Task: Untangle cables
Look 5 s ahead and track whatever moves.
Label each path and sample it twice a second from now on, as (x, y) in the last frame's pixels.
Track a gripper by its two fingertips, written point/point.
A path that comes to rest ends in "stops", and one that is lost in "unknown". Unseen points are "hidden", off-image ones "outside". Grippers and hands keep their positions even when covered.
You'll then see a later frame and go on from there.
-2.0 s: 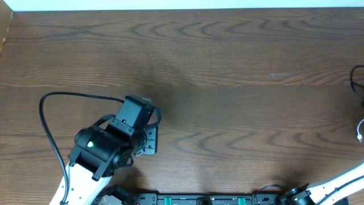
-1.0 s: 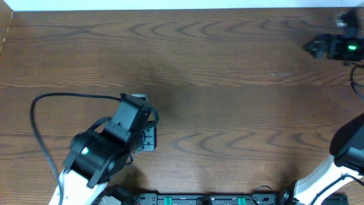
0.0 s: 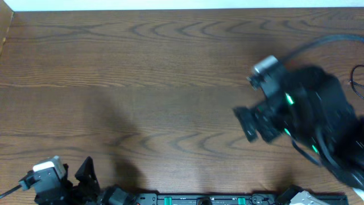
robot's left gripper: (68, 164)/(90, 158) (63, 166)/(86, 160) (63, 167)/(86, 160) (63, 167)/(87, 160) (63, 167)/(87, 160) (63, 167)/(87, 160) (63, 167)/(87, 160) (63, 167)/(87, 160) (63, 167)/(87, 160) (64, 160)/(86, 153) (74, 144)/(107, 135)
robot's right gripper: (238, 112)/(274, 92) (291, 151)/(332, 145) (260, 110)/(294, 116) (236, 121)/(265, 120) (211, 157)/(232, 140) (217, 162)/(237, 146) (221, 154)/(243, 139) (255, 120)/(284, 119) (281, 113)/(311, 118) (292, 112)/(322, 121) (292, 112)/(322, 121)

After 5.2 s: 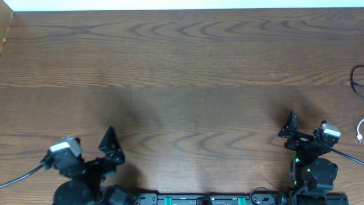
robot's left gripper: (80, 138)/(111, 128) (121, 114)/(147, 111) (112, 110)/(135, 107) (112, 118)/(136, 113) (115, 122)/(140, 116) (114, 119)/(139, 114) (112, 117)/(137, 113) stops

